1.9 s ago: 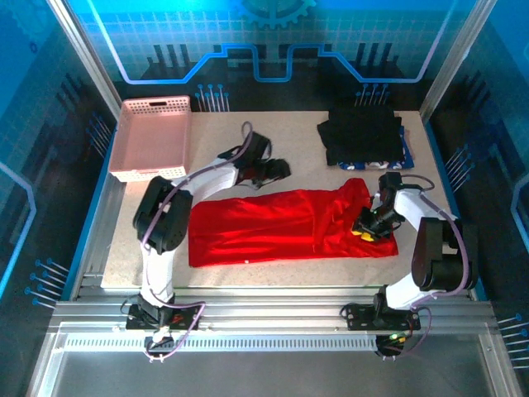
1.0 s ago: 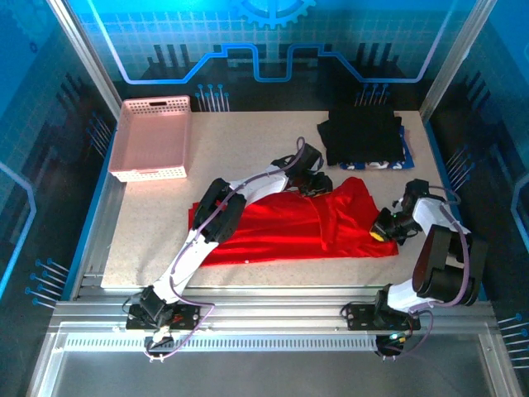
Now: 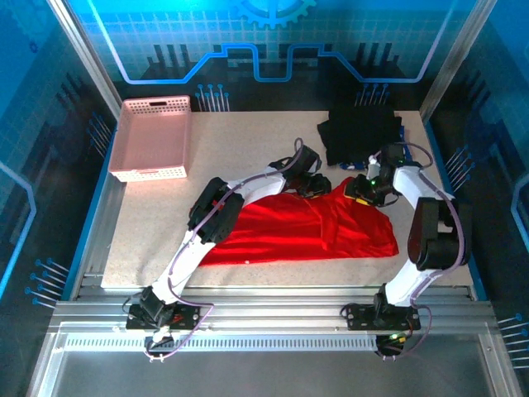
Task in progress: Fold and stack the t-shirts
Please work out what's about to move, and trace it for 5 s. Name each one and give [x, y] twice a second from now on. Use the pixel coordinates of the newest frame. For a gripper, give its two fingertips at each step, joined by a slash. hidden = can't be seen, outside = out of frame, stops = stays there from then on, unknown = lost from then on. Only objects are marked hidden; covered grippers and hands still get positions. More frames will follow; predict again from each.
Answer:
red t-shirt with teddy bear print: [293, 225] [293, 224] [293, 224] [293, 224] [293, 224] [293, 224] [293, 224] [293, 224] [289, 221] [256, 200] [263, 194]
robot's left gripper: [321, 193]/[328, 192] [319, 193]/[326, 192] [313, 188]/[322, 186] [317, 177]/[327, 174] [319, 211]/[325, 209] [311, 215]/[316, 214] [297, 200]/[309, 196] [230, 188]/[243, 182] [222, 223]/[225, 221] [210, 223]/[213, 221] [230, 229]/[233, 226]
robot's right gripper: [346, 194]/[356, 199] [354, 188]/[355, 188] [360, 179]/[368, 184] [349, 187]/[359, 191] [344, 202]/[349, 203] [357, 204]/[363, 205] [355, 187]/[372, 194] [340, 204]/[354, 209] [322, 211]/[326, 212] [283, 159]/[288, 161] [260, 127]/[266, 138]

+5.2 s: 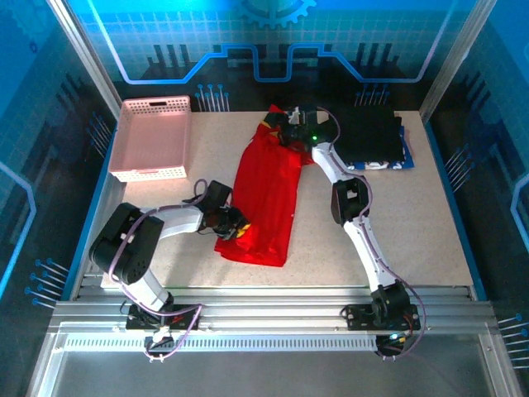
robot's left gripper: [245, 232]/[247, 228] [245, 216]/[251, 212] [261, 180]/[267, 176] [241, 176]/[248, 172] [231, 187]/[240, 181] [240, 184]/[250, 177] [221, 245]/[233, 238] [213, 267]/[225, 259] [216, 268]/[225, 260] [217, 269]/[224, 263] [235, 258]/[235, 258]
robot's right gripper: [261, 122]/[266, 135] [292, 101]/[306, 112] [305, 149]/[311, 153] [296, 135]/[303, 141] [277, 110]/[284, 122] [290, 117]/[306, 126] [298, 256]/[314, 261] [288, 270]/[304, 275] [285, 267]/[299, 271] [274, 252]/[275, 252] [292, 269]/[293, 269]

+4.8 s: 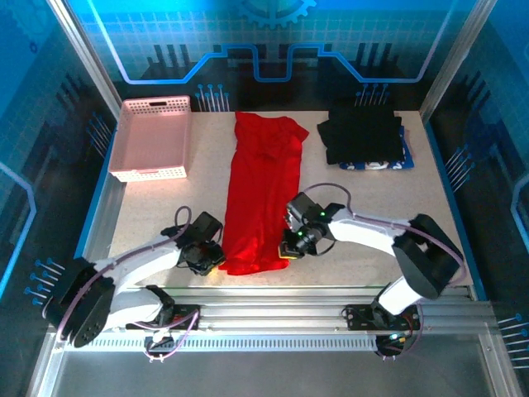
red t-shirt with teddy bear print: [263, 194] [269, 207] [269, 207] [269, 206] [270, 204] [271, 190] [270, 176] [270, 171] stops
robot's left gripper: [216, 267]/[222, 263] [243, 252]/[243, 252] [231, 277]/[242, 270] [230, 284]/[238, 280] [250, 272]/[250, 272] [248, 230]/[248, 230] [236, 189]/[236, 189] [238, 167]/[238, 167] [236, 140]/[245, 130] [246, 178]/[248, 176] [251, 184]/[254, 181]
robot's right gripper: [282, 256]/[283, 256] [294, 270]/[295, 270] [294, 268]/[294, 268] [293, 267]/[294, 267] [294, 265]/[295, 266] [302, 233]/[303, 233] [295, 187]/[296, 187] [294, 170]/[295, 170] [296, 139]/[306, 148] [279, 180]/[279, 180] [270, 167]/[271, 168]

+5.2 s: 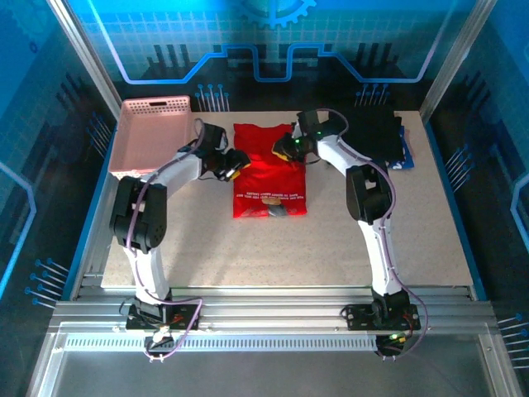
red t-shirt with teddy bear print: [270, 170] [270, 170] [270, 170] [270, 170] [267, 173] [258, 194] [263, 214] [260, 205] [260, 203] [260, 197] [260, 197]
robot's left gripper: [239, 172]/[248, 164] [206, 167]/[220, 152] [231, 221]/[241, 207] [242, 219]/[250, 208] [243, 203]/[243, 203] [238, 227]/[238, 227] [236, 244]/[236, 243] [230, 205]/[231, 205] [236, 188]/[237, 188] [229, 151]/[241, 133] [222, 197]/[237, 182]
robot's right gripper: [273, 151]/[278, 155] [296, 151]/[312, 159] [298, 206]/[312, 216] [290, 201]/[301, 209] [295, 203]/[296, 204] [300, 228]/[300, 229] [302, 243]/[302, 243] [295, 200]/[296, 200] [294, 190]/[295, 190] [295, 151]/[308, 160] [287, 204]/[307, 210]

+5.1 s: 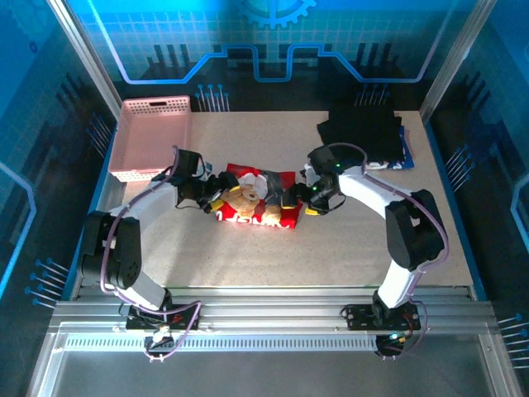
red t-shirt with teddy bear print: [260, 197] [257, 196] [264, 181] [282, 162] [312, 145] [333, 135] [343, 135] [353, 135] [359, 136] stops
robot's left gripper: [223, 202]/[238, 187] [223, 213]/[238, 199] [200, 176]/[219, 160] [198, 205]/[218, 191] [197, 207]/[218, 194] [195, 212]/[217, 199] [194, 222]/[216, 209] [192, 224]/[215, 211] [169, 207]/[195, 195] [167, 200]/[195, 196] [169, 189]/[196, 187]
robot's right gripper: [285, 206]/[305, 212] [278, 209]/[297, 211] [286, 195]/[287, 195] [306, 137]/[306, 137] [327, 121]/[327, 120] [368, 109]/[369, 109] [380, 110]/[392, 110] [392, 116]/[419, 115] [373, 188]/[407, 192] [357, 205]/[386, 207] [348, 186]/[376, 186]

